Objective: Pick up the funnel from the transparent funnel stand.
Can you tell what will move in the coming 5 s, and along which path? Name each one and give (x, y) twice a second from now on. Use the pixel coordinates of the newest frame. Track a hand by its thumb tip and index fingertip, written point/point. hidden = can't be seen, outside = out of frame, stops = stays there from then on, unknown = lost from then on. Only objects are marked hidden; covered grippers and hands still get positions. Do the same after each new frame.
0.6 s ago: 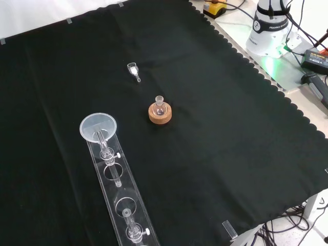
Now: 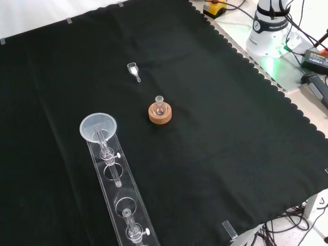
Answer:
five-fingered robot hand: outside outside outside (122, 30)/(64, 11) (113, 62)/(51, 44) (114, 85)/(52, 74) (113, 105)/(53, 97) (111, 124)/(54, 120) (111, 135)/(57, 131) (113, 140)/(62, 134) (119, 135)/(65, 129)

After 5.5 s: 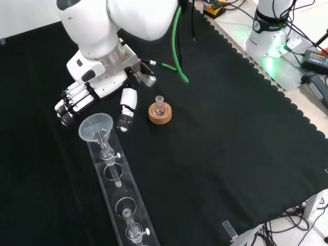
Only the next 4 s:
translucent plastic funnel: (96, 129) (96, 129) (96, 129) (94, 130) (94, 129) (95, 128) (97, 112) (94, 56) (91, 11)
five-fingered robot hand: (124, 130)/(67, 125) (123, 139)/(66, 135) (118, 143)/(62, 138) (113, 144)/(62, 138) (111, 143)/(66, 138) (112, 142)/(75, 133) (113, 128)/(76, 115) (109, 71)/(71, 52) (105, 25)/(68, 2)

